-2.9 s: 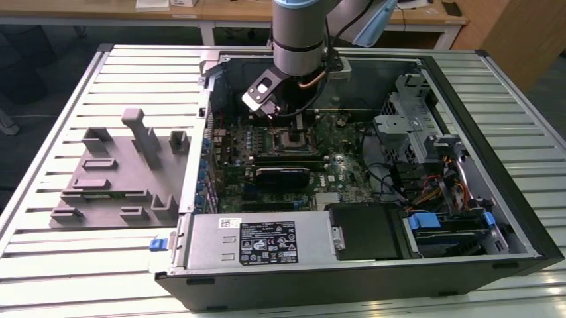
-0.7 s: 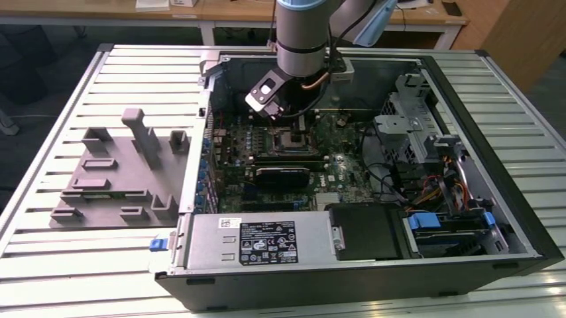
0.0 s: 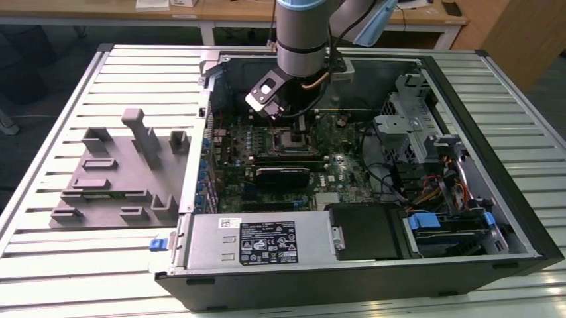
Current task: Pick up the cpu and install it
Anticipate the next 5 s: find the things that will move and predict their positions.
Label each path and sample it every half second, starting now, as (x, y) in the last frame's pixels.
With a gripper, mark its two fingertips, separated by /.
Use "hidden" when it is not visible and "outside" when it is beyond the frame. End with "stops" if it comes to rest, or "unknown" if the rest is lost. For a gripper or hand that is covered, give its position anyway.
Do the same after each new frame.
gripper: (297, 140)/(296, 139) (297, 139)/(297, 139) (297, 137)/(297, 137) (298, 132)/(297, 132) (298, 127)/(298, 127) (299, 123)/(299, 123) (299, 119)/(299, 119) (296, 119)/(296, 118) (294, 116)/(294, 115) stops

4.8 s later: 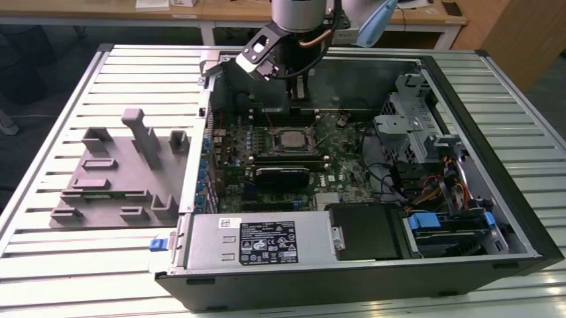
gripper: (295, 114)/(295, 114) (295, 114)/(295, 114) (295, 114)/(295, 114) (300, 114)/(300, 113) (309, 113)/(308, 113) (316, 113)/(316, 113) (322, 113)/(322, 112) (326, 112)/(326, 112) (333, 112)/(333, 112) (340, 112)/(340, 112) (343, 114)/(343, 114)

